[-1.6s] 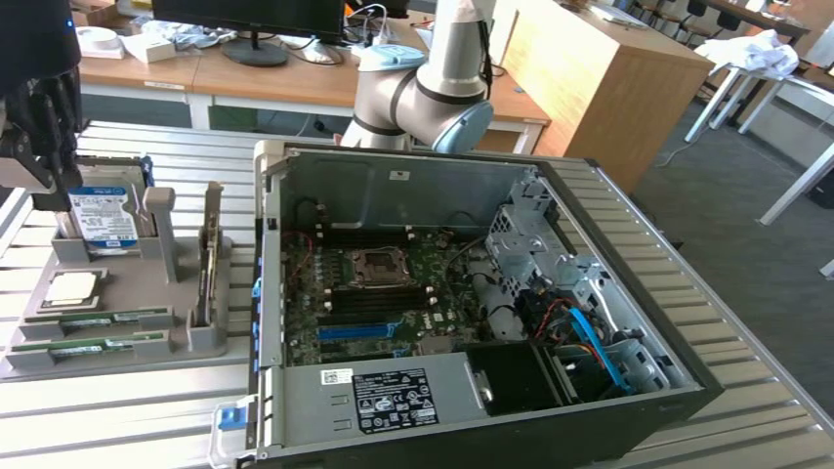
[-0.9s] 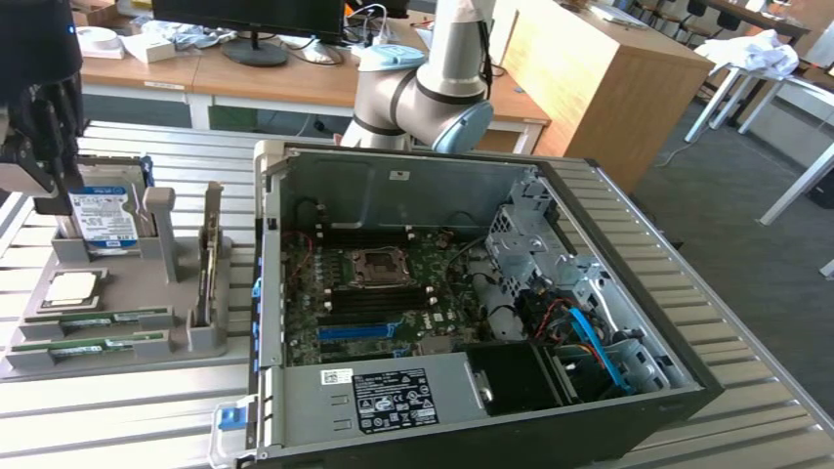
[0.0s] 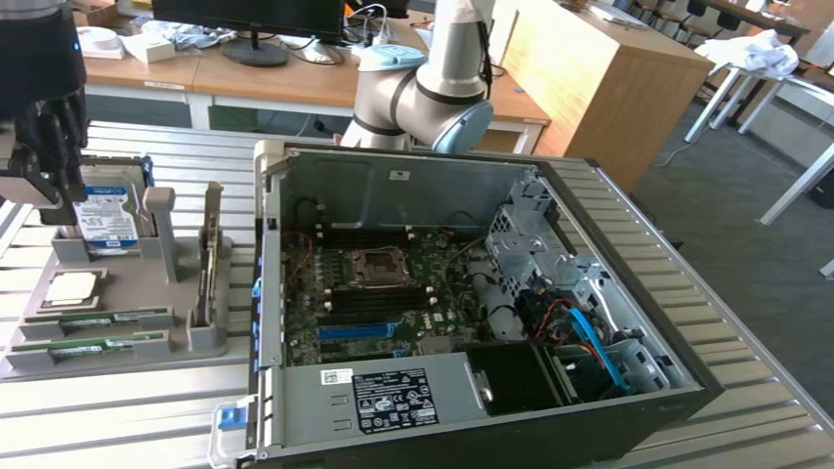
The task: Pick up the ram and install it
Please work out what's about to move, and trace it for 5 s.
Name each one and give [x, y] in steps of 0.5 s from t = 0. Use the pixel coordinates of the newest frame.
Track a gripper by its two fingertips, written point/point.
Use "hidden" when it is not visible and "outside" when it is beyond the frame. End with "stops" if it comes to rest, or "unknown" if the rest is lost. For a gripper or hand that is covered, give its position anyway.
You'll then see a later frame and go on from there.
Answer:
gripper: [73, 202]/[64, 223] [75, 207]/[66, 227] [77, 212]/[68, 232] [78, 216]/[69, 237] [80, 220]/[71, 241] [81, 225]/[73, 245] [83, 229]/[74, 250] [84, 233]/[76, 254] [85, 238]/[77, 259] [87, 243]/[78, 263] [88, 247]/[80, 268]

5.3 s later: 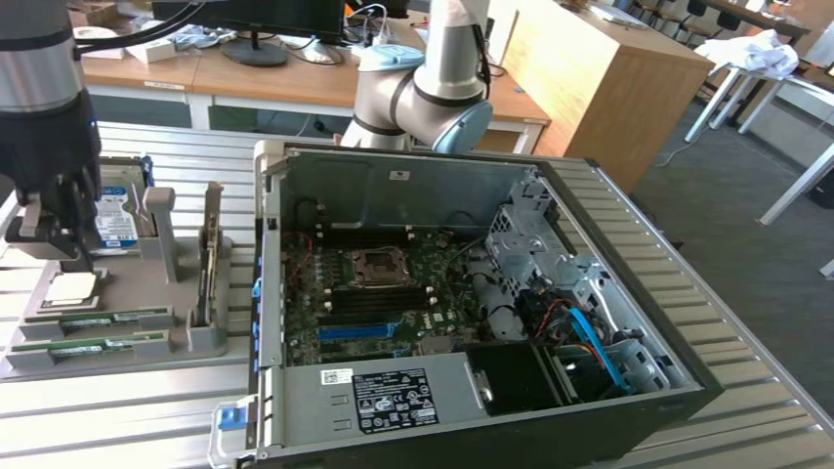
gripper: [88, 250]/[80, 271] [89, 255]/[81, 275] [90, 259]/[83, 280] [92, 263]/[84, 284] [93, 267]/[85, 288] [94, 271]/[86, 292] [94, 275]/[87, 295] [95, 278]/[88, 299] stops

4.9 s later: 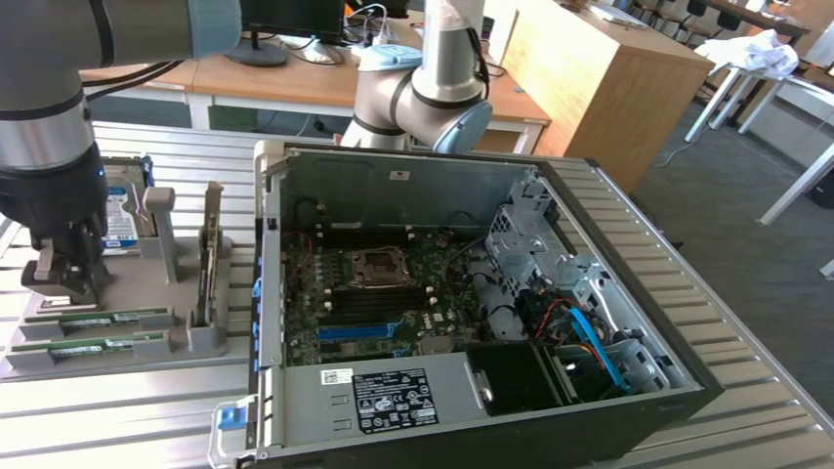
gripper: [95, 281]/[88, 302] [93, 286]/[86, 307] [92, 289]/[85, 310] [90, 294]/[83, 316] [89, 297]/[81, 319] [89, 297]/[81, 320] [89, 299]/[82, 321] [90, 301]/[83, 324] [91, 304]/[84, 327] [93, 308]/[85, 330] [94, 311]/[86, 333]

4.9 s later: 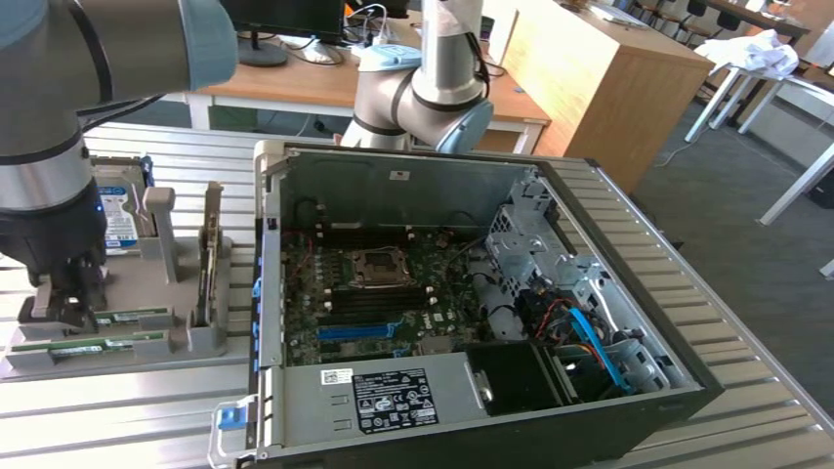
gripper: [93, 311]/[86, 333] [94, 314]/[87, 336] [95, 317]/[88, 339] [96, 320]/[89, 342] [97, 323]/[90, 345] [98, 326]/[90, 348] [98, 328]/[91, 350] [98, 328]/[91, 350] [103, 328]/[96, 350] [108, 327]/[101, 350] [113, 327]/[106, 349]

